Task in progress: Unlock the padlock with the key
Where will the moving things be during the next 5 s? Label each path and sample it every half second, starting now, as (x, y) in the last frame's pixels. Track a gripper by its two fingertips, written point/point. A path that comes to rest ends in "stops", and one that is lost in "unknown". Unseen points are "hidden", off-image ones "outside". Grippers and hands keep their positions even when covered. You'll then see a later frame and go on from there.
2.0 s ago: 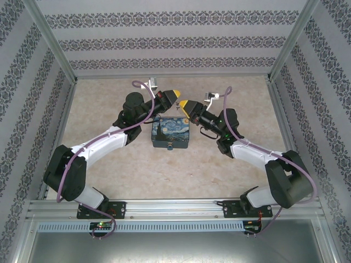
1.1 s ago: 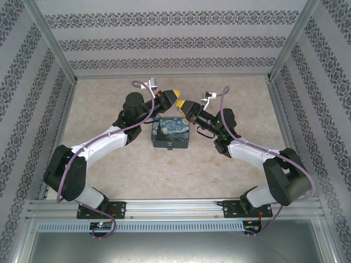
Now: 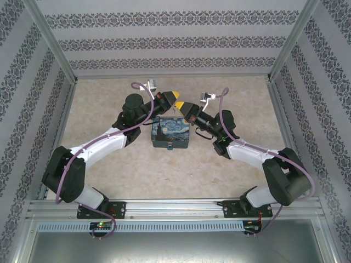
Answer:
Starry Night tin box: (171, 132) (171, 132) (171, 132) (171, 132) (171, 132) (171, 132) (171, 131) (172, 129) (174, 128) (176, 128) (177, 127)
small silver key: (175, 108) (175, 109) (177, 110) (184, 113) (181, 112) (175, 113) stops
robot's left gripper: (178, 94)/(178, 94) (177, 96)/(177, 96) (171, 95)/(177, 90) (163, 111)/(173, 106) (158, 151)/(169, 149) (161, 154)/(172, 155) (166, 147)/(177, 149) (166, 145)/(177, 149) (173, 145)/(184, 148) (176, 144)/(186, 146) (178, 143)/(188, 144)
robot's right gripper: (177, 104)/(177, 104) (178, 104)/(178, 105) (179, 106)/(179, 106) (186, 109)/(186, 109) (182, 109)/(182, 109) (177, 111)/(177, 111) (175, 113)/(175, 113) stops

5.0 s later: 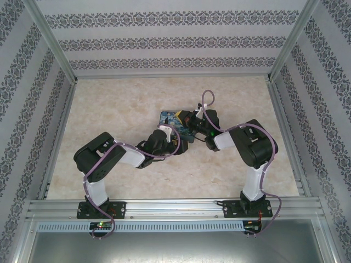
robot's left gripper: (178, 143)/(188, 144) (178, 143)/(188, 143) (177, 142)/(187, 142) (175, 139)/(187, 141) (178, 139)/(187, 138) (180, 141)/(187, 139) (179, 140)/(185, 136) (181, 142)/(186, 137) (177, 142)/(183, 137) (170, 140)/(181, 139) (169, 138)/(181, 140)

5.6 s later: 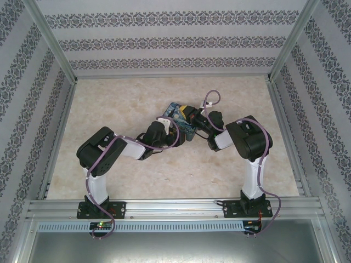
Starry Night tin box: (181, 122) (183, 120) (185, 120) (185, 119) (185, 119) (185, 119) (185, 119) (184, 121) (177, 131) (172, 138) (172, 138)
small blue padlock: hidden hidden hidden hidden hidden (176, 130) (176, 130) (175, 133) (172, 144) (168, 152) (168, 152)
small silver key: (179, 110) (179, 110) (180, 110) (180, 110) (180, 110) (184, 108) (186, 103) (182, 100) (164, 111) (160, 111) (169, 116)
robot's left gripper: (174, 135)/(184, 136) (177, 134)/(186, 134) (177, 134)/(186, 134) (179, 136)/(188, 136) (179, 137)/(187, 135) (170, 136)/(181, 135) (159, 131)/(172, 130) (150, 133)/(163, 132) (144, 136)/(158, 135) (145, 145)/(157, 144) (152, 153)/(164, 154)
robot's right gripper: (182, 108)/(182, 109) (182, 108)/(182, 109) (182, 108)/(182, 108) (183, 108)/(183, 108) (183, 108)/(183, 109) (184, 108)/(184, 108) (193, 98)/(193, 99) (185, 94)/(186, 94) (165, 109)/(165, 110) (163, 101)/(164, 101) (171, 113)/(171, 113)

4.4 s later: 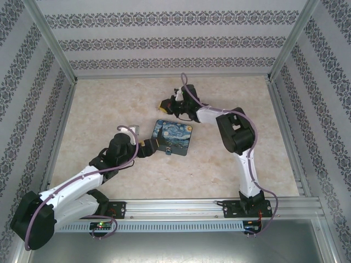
small silver key: (158, 110) (168, 115) (171, 118) stops
robot's left gripper: (144, 143)/(157, 142) (150, 152)/(163, 153) (156, 155)/(168, 159) (162, 153)/(174, 158) (165, 152)/(177, 158) (170, 151)/(181, 157) (172, 150)/(183, 154) (171, 150)/(182, 152) (172, 150)/(182, 150) (172, 150)/(179, 149) (171, 150)/(176, 149)
robot's right gripper: (160, 107)/(160, 107) (170, 107)/(171, 108) (173, 120)/(174, 120) stops

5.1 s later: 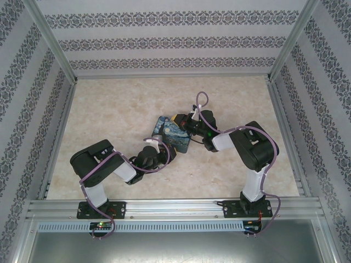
small silver key: (171, 120) (171, 120) (171, 120) (171, 120) (171, 120) (171, 120) (171, 120) (171, 120) (171, 120) (172, 119) (179, 120)
robot's right gripper: (172, 118)/(173, 119) (172, 118)/(173, 119) (172, 118)/(172, 119) (172, 118)/(172, 119) (172, 118)/(172, 119) (172, 118)/(172, 118) (172, 118)/(172, 118) (172, 118)/(172, 118) (172, 118)/(172, 118) (172, 117)/(172, 118) (180, 115)/(180, 115)

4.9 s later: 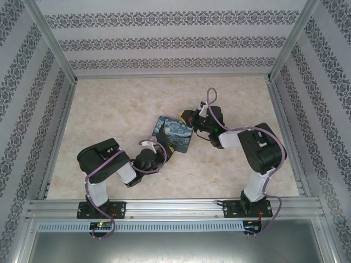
small silver key: (178, 117) (184, 131) (188, 159) (183, 161) (179, 159) (178, 157) (179, 157) (179, 155) (179, 154) (179, 153) (180, 150)
robot's right gripper: (179, 115)/(179, 115) (186, 128)/(186, 129) (189, 157)/(189, 157) (185, 159)/(185, 159) (180, 157)/(180, 157) (180, 156)/(180, 156) (181, 155)/(181, 155) (181, 153)/(181, 153) (181, 152)/(181, 152) (181, 150)/(181, 150) (182, 148)/(182, 148)

